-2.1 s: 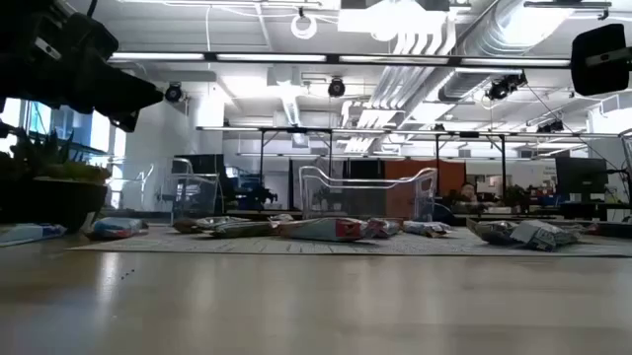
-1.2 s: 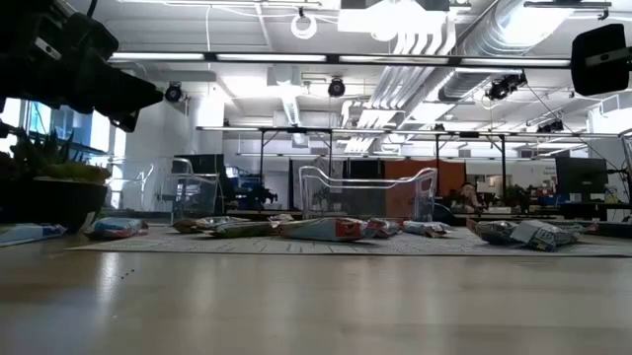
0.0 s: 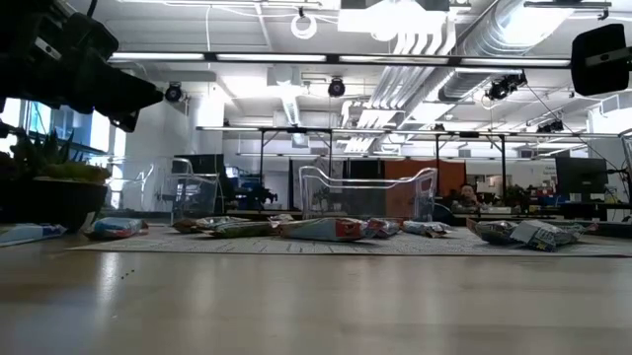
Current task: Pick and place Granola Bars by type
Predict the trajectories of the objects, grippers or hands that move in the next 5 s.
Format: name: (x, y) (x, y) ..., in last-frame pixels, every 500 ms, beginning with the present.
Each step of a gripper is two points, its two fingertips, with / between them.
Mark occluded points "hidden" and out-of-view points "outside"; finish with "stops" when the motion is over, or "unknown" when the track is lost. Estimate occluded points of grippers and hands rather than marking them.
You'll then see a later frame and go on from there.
robot's left gripper: (160, 96)/(153, 90) (160, 96)/(153, 90) (160, 96)/(153, 89) (160, 96)/(154, 90) (161, 96)/(155, 90) (161, 96)/(154, 90) (161, 96)/(154, 90) (161, 94)/(155, 87) (158, 89)/(151, 80) (171, 101)/(168, 94) (176, 67)/(174, 60)

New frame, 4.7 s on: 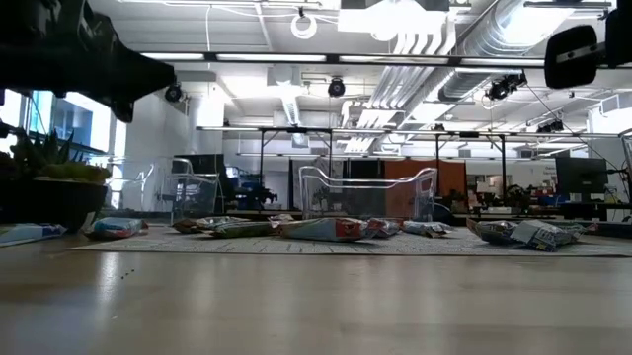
robot's left gripper: (176, 77)/(173, 70) (176, 73)/(174, 66) (177, 76)/(175, 70) (177, 78)/(176, 72) (176, 69)/(176, 63) (171, 19)/(171, 13) (197, 20)/(201, 16) (213, 40)/(217, 39) stops
robot's right gripper: outside outside outside outside outside (486, 30)/(487, 35) (513, 157)/(515, 155) (513, 192)/(525, 189) (512, 212)/(530, 210) (512, 227)/(526, 225) (519, 225)/(519, 225)

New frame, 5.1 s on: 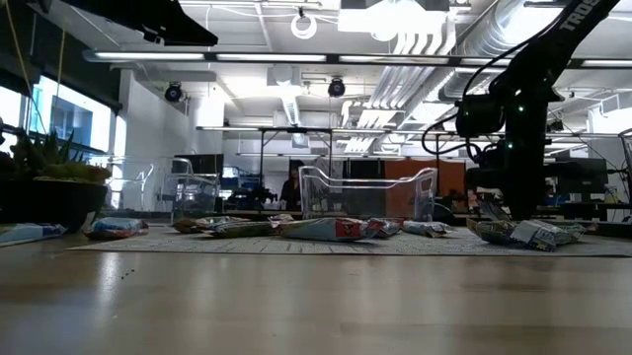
dark-wrapped granola bar: (510, 218) (491, 223) (480, 226) (479, 226) (477, 226) (475, 226) (479, 225) (484, 224) (503, 212) (425, 122) (391, 151)
robot's right gripper: (518, 225)/(519, 224) (468, 164)/(468, 164) (446, 143)/(447, 143) (471, 186)/(475, 183) (476, 230)/(475, 225) (473, 221)/(469, 215) (487, 230)/(481, 227) (490, 230)/(487, 229) (499, 213)/(499, 213) (413, 117)/(413, 117) (360, 123)/(360, 123)

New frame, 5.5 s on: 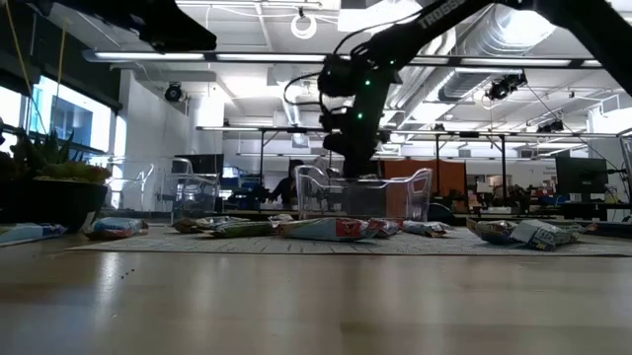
dark-wrapped granola bar: (357, 180) (362, 203) (363, 215) stops
light blue and purple granola bar: (24, 234) (24, 234) (24, 234) (24, 234) (24, 234) (24, 234) (24, 234) (25, 230) (34, 216) (131, 173) (247, 155)
robot's left gripper: (217, 46)/(217, 40) (216, 49)/(216, 42) (206, 79)/(205, 68) (202, 97)/(198, 91) (72, 114)/(48, 108) (4, 163)/outside (9, 223)/outside (12, 229)/outside (10, 219)/(9, 219) (191, 111)/(190, 111) (302, 88)/(302, 88)
robot's right gripper: (350, 180)/(350, 180) (360, 198)/(360, 198) (352, 190)/(357, 186) (336, 115)/(340, 115) (328, 100)/(332, 101) (326, 98)/(330, 99) (326, 98)/(330, 99) (326, 98)/(330, 99) (326, 98)/(330, 99) (359, 102)/(362, 102) (426, 95)/(428, 91)

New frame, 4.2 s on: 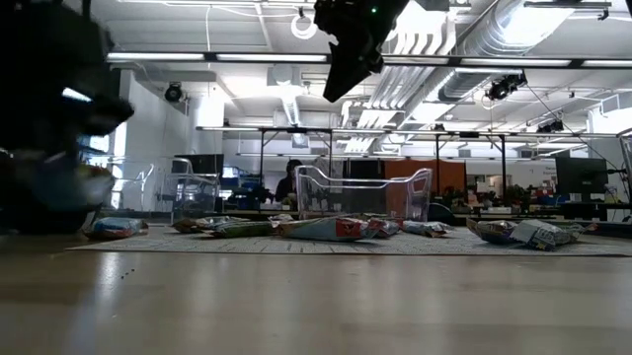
light blue and purple granola bar: (61, 183) (177, 165) (293, 147) (353, 173) (348, 201) (348, 217) stops
robot's left gripper: (80, 182)/(79, 182) (246, 104)/(246, 104) (320, 113)/(321, 113) (346, 177)/(346, 177) (339, 190)/(341, 190) (343, 166)/(347, 165) (323, 117)/(325, 115) (284, 92)/(284, 90) (250, 10)/(250, 10) (230, 37)/(230, 36) (237, 38)/(237, 37)
robot's right gripper: (327, 98)/(331, 99) (394, 105)/(398, 104) (433, 75)/(434, 71) (443, 41)/(447, 40) (458, 74)/(460, 71) (465, 98)/(464, 94) (497, 107)/(488, 112) (527, 155)/(515, 158) (496, 181)/(486, 182) (516, 195)/(492, 196) (546, 226)/(519, 226)

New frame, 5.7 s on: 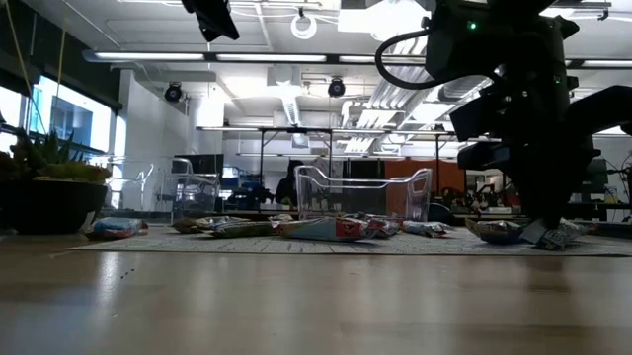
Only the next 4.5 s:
pale granola bar with black print: (549, 235) (529, 235) (509, 236) (497, 237) (497, 237) (501, 236) (480, 199) (431, 151) (414, 167) (396, 183)
robot's right gripper: (548, 230)/(544, 230) (538, 219)/(537, 219) (411, 119)/(411, 119) (426, 152)/(420, 157) (476, 206)/(460, 209) (518, 250)/(501, 249) (505, 246)/(501, 246) (364, 98)/(363, 98) (377, 131)/(378, 131) (392, 189)/(394, 188)

